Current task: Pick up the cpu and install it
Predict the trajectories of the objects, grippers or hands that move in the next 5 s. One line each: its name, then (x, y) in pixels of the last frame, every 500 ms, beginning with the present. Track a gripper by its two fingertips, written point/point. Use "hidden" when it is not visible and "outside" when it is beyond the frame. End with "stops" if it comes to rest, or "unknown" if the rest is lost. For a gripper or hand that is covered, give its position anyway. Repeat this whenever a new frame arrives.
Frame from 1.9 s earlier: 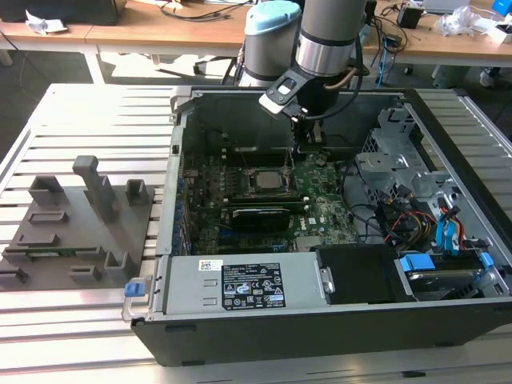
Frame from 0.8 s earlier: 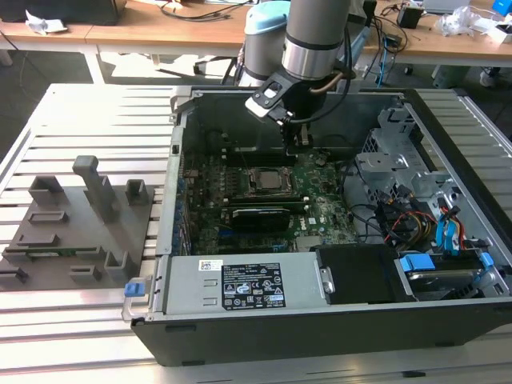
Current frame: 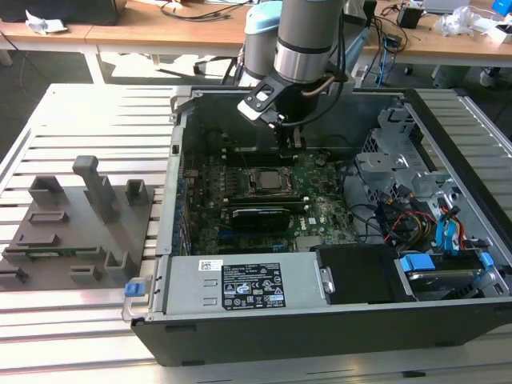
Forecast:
gripper: (279, 172)/(279, 172) (276, 173)/(276, 173) (272, 176)/(272, 175) (268, 178)/(268, 178) (264, 181)/(263, 181) (258, 184)/(258, 184) (257, 185)/(257, 185) (257, 186)/(257, 186) (264, 186)/(264, 186) (267, 184)/(267, 184) (269, 181)/(269, 181)

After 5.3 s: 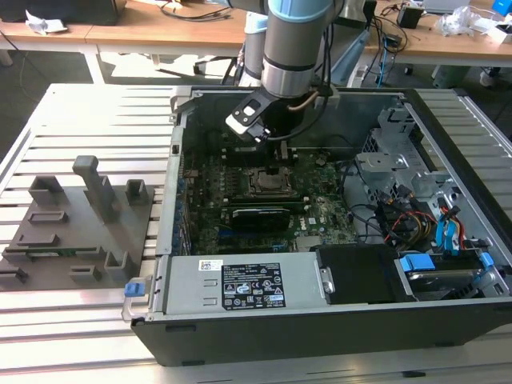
gripper: (269, 179)/(269, 179) (269, 177)/(269, 177) (270, 176)/(270, 176) (270, 173)/(270, 173) (270, 171)/(270, 171) (271, 168)/(271, 168) (271, 166)/(271, 166) (271, 164)/(271, 164) stops

